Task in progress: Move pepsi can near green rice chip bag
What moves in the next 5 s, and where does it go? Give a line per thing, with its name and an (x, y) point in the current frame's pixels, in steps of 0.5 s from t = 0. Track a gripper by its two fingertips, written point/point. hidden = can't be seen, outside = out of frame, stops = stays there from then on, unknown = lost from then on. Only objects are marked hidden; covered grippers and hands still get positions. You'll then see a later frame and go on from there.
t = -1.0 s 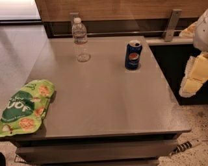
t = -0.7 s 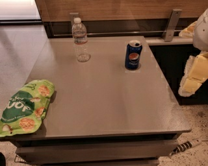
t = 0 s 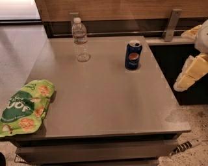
robot gripper: (177, 88)/(182, 35) (162, 78)/(176, 36) (147, 61)/(170, 27) (142, 57)/(166, 25) (136, 58)/(159, 31) (130, 60)/(151, 39) (126, 58)/(141, 44) (124, 56)/(133, 47) (124, 55)/(131, 48) (123, 55)/(130, 47) (122, 54)/(129, 46)

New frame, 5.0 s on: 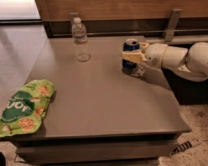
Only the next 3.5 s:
blue Pepsi can: (131, 54) (126, 61) (121, 68) (102, 85) (86, 93) (76, 97) (74, 97) (73, 97)
robot gripper: (122, 54)/(129, 46) (116, 63)/(124, 51) (110, 71)/(119, 56) (91, 90)/(99, 72) (75, 98)/(82, 79) (65, 102)/(71, 83) (63, 103)/(68, 83) (62, 103)/(68, 83)

